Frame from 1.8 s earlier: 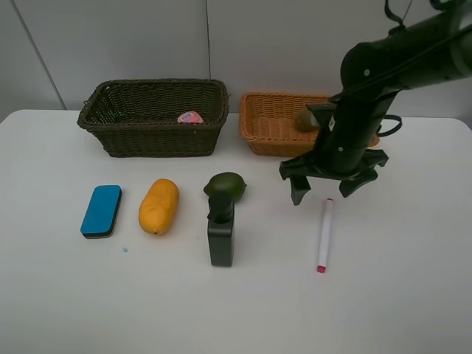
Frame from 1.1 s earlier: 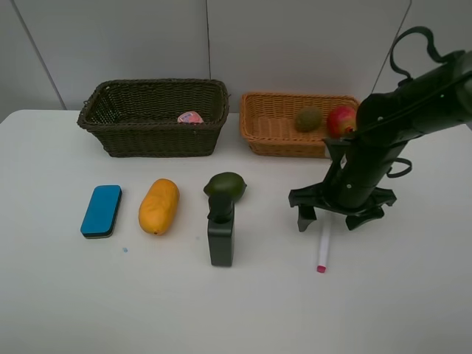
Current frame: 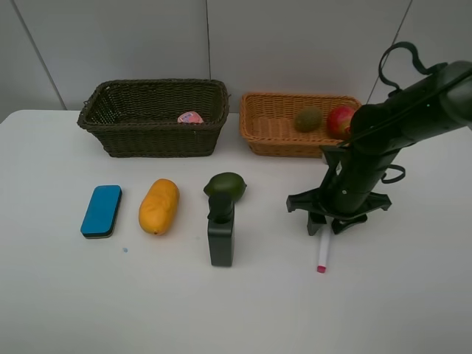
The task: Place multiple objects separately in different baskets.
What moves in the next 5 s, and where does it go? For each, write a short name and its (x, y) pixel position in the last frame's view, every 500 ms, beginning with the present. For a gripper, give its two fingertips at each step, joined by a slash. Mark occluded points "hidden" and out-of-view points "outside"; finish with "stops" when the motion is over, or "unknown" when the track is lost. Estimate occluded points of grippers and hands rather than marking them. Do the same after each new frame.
white marker with pink ends: (325, 235) (325, 236) (327, 216) (329, 179) (280, 85) (207, 57) (180, 72) (178, 90) (174, 111) (169, 129) (170, 129)
right gripper: (311, 235)/(336, 234) (316, 235)/(332, 233) (319, 215)/(332, 213) (320, 180)/(333, 177) (272, 89)/(284, 84) (202, 63)/(213, 59) (174, 79)/(185, 75) (171, 96)/(182, 92) (170, 104)/(189, 95) (171, 103)/(200, 88) (179, 80)/(217, 65)

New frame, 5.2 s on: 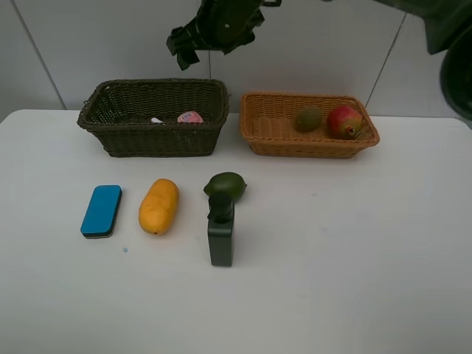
right gripper: (183, 69)/(225, 53) (217, 64)/(264, 45) (260, 84)/(308, 57) outside outside outside outside outside outside outside outside

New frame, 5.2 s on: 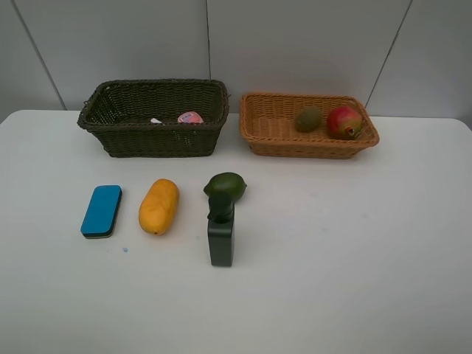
left gripper: outside outside outside (22, 198)/(77, 193) (56, 207)/(105, 201) (75, 209)/(119, 205) (86, 222)/(128, 219) (86, 222)/(125, 219) (87, 222)/(121, 220) stops

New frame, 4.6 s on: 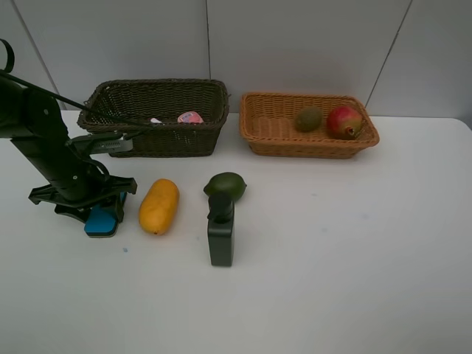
blue whiteboard eraser: (106, 211) (106, 211) (106, 211) (100, 183) (92, 139) (82, 83) (97, 59) (122, 74) (132, 87) (139, 108) (144, 122)
left gripper: (87, 222)/(120, 221) (87, 222)/(120, 221) (87, 222)/(120, 222) (79, 192)/(114, 194) (71, 146)/(105, 152) (62, 87)/(95, 97) (82, 65)/(107, 76) (113, 80)/(133, 89) (124, 91)/(143, 99) (121, 96)/(145, 103) (118, 95)/(147, 102)

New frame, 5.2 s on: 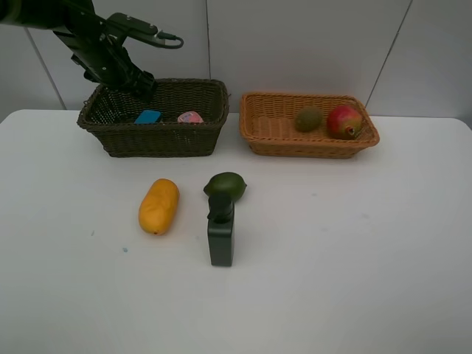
left gripper: (119, 92)/(148, 100) (102, 82)/(140, 89) (82, 74)/(128, 79) (95, 111)/(144, 117) (100, 155)/(149, 154) (115, 182)/(164, 174) (124, 197)/(171, 190) (130, 205)/(176, 199) (136, 212)/(180, 208) (137, 212)/(177, 208) (137, 214)/(174, 207)

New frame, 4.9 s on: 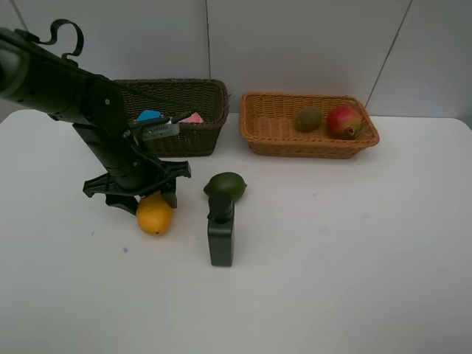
yellow mango: (156, 206) (156, 206) (159, 181) (198, 121) (244, 76) (267, 76) (279, 80) (280, 86) (282, 113) (281, 122) (280, 122)
left gripper: (137, 214)/(174, 207) (137, 213)/(174, 207) (140, 187)/(179, 184) (177, 123)/(214, 123) (229, 73)/(259, 80) (256, 74)/(281, 79) (266, 80)/(291, 83) (268, 85)/(293, 88) (264, 82)/(296, 88) (263, 80)/(297, 88) (262, 76)/(297, 84)

